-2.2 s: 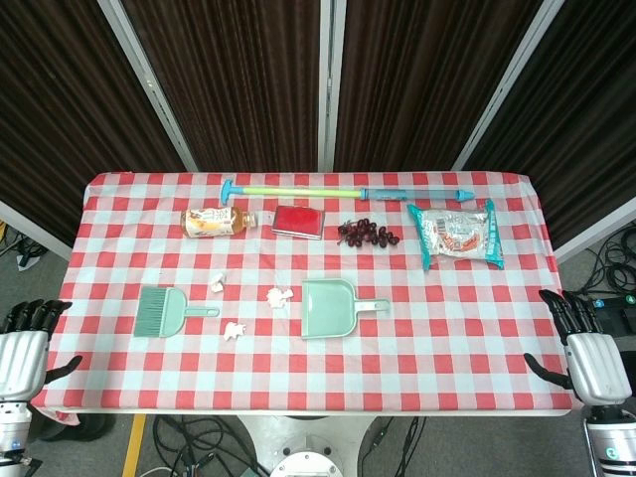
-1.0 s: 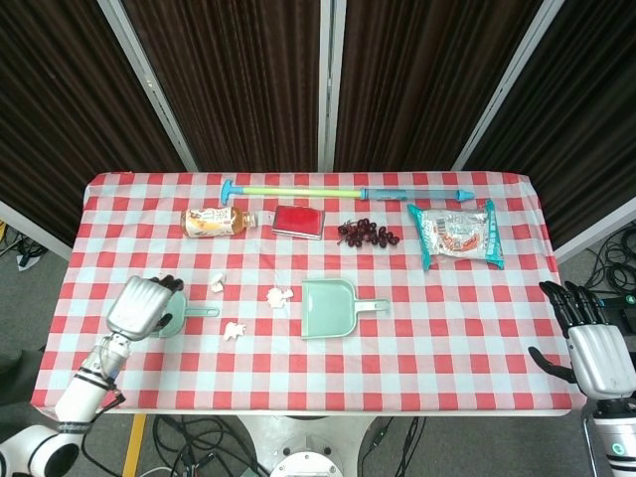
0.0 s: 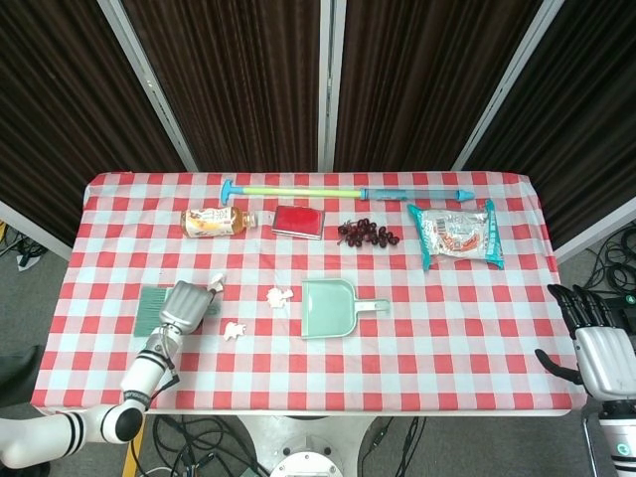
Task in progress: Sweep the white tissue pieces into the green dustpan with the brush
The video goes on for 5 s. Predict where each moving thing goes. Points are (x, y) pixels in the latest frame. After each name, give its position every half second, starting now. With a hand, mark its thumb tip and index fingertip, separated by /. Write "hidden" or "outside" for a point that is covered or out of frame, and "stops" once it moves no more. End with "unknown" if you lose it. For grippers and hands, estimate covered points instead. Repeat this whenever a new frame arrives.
green hand brush: (169, 312) (169, 312) (169, 312) (173, 308) (172, 296) (164, 284) (162, 285) (162, 286) (161, 286) (165, 283) (188, 283)
left robot hand: (201, 322)/(215, 293) (197, 322)/(210, 293) (196, 321)/(208, 293) (199, 317)/(207, 294) (196, 303)/(202, 285) (188, 288)/(193, 272) (187, 289)/(191, 273) (187, 290)/(191, 275) (186, 290)/(190, 275) (187, 284)/(191, 269) (209, 283)/(213, 268)
right robot hand: (537, 351)/(549, 286) (538, 352)/(551, 288) (539, 354)/(552, 289) (534, 356)/(546, 291) (503, 349)/(504, 289) (433, 331)/(422, 286) (383, 319)/(372, 288) (377, 315)/(368, 289) (373, 316)/(364, 291) (378, 312)/(369, 287) (379, 307)/(370, 282)

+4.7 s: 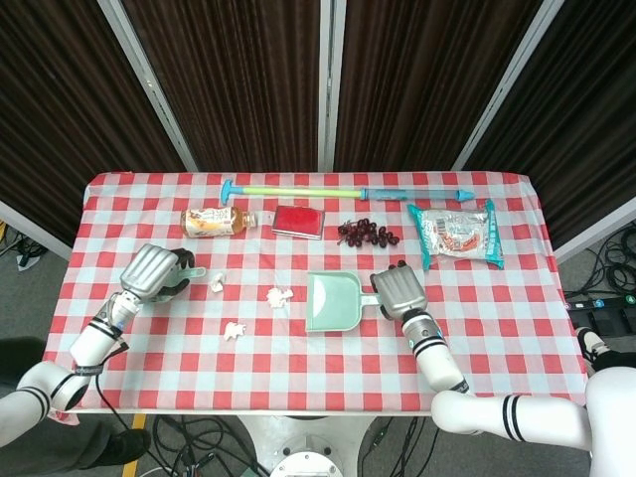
green hand brush: (167, 281) (201, 287) (231, 298) (259, 304) (263, 307) (240, 318) (255, 320) (289, 316) (300, 309) (281, 303) (314, 311)
green dustpan: (340, 301) (333, 300) (324, 305) (312, 306) (307, 305) (309, 310) (305, 312) (300, 309) (302, 307) stops
white tissue piece: (218, 283) (218, 283) hidden hidden hidden (266, 301) (272, 303) hidden hidden (309, 297) hidden
white tissue piece: (279, 297) (279, 297) (279, 297) (282, 299) (289, 303) (286, 309) (284, 313) (305, 312) hidden (310, 312) hidden
white tissue piece: (235, 331) (235, 331) (235, 331) (240, 335) (245, 338) (246, 338) hidden hidden (303, 325) (296, 322) hidden
left robot hand: (188, 281)/(192, 266) (221, 286)/(225, 270) (249, 297)/(253, 281) (274, 304)/(278, 288) (277, 304)/(280, 289) (252, 312)/(253, 296) (270, 315)/(269, 299) (304, 311)/(303, 294) (313, 301)/(311, 286) (294, 300)/(293, 284) (328, 307)/(326, 291)
right robot hand: (383, 308)/(374, 284) (376, 307)/(367, 282) (365, 311)/(355, 285) (353, 310)/(343, 286) (348, 308)/(339, 284) (350, 310)/(338, 285) (346, 312)/(334, 288) (340, 310)/(329, 286) (342, 308)/(332, 284) stops

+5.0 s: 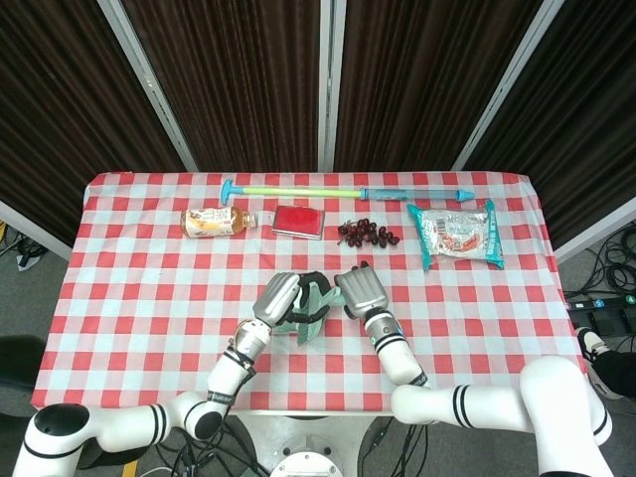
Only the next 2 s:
green hand brush: (314, 311) (271, 288) (232, 283) (236, 293) (236, 293)
green dustpan: (305, 305) (324, 300) (334, 302) stops
left robot hand: (328, 307)/(326, 291) (283, 284)/(281, 268) (250, 280)/(252, 264) (242, 284)/(252, 249) (133, 285)/(135, 245)
right robot hand: (346, 307)/(337, 283) (365, 306)/(357, 282) (378, 311)/(361, 259) (410, 298)/(399, 242) (496, 308)/(507, 250)

